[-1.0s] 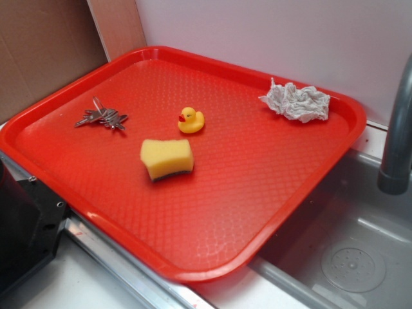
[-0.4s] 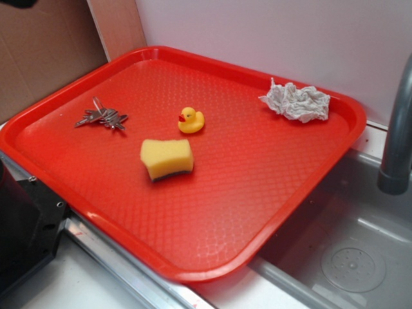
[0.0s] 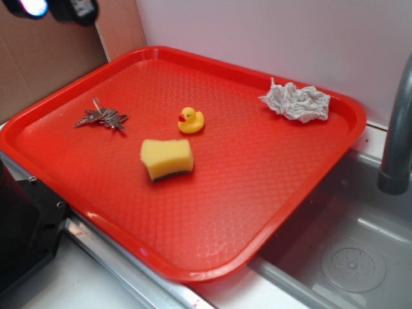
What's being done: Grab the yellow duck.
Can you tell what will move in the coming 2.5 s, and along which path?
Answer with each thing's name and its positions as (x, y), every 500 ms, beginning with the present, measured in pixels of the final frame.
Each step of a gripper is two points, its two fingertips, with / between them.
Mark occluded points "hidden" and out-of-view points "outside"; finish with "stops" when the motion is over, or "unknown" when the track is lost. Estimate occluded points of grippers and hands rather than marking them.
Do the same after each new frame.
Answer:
robot's right gripper: (47, 19)/(88, 24) (110, 49)/(151, 57) (141, 78)/(181, 91) (161, 106)/(198, 124) (173, 118)/(203, 132) (179, 120)/(201, 129)

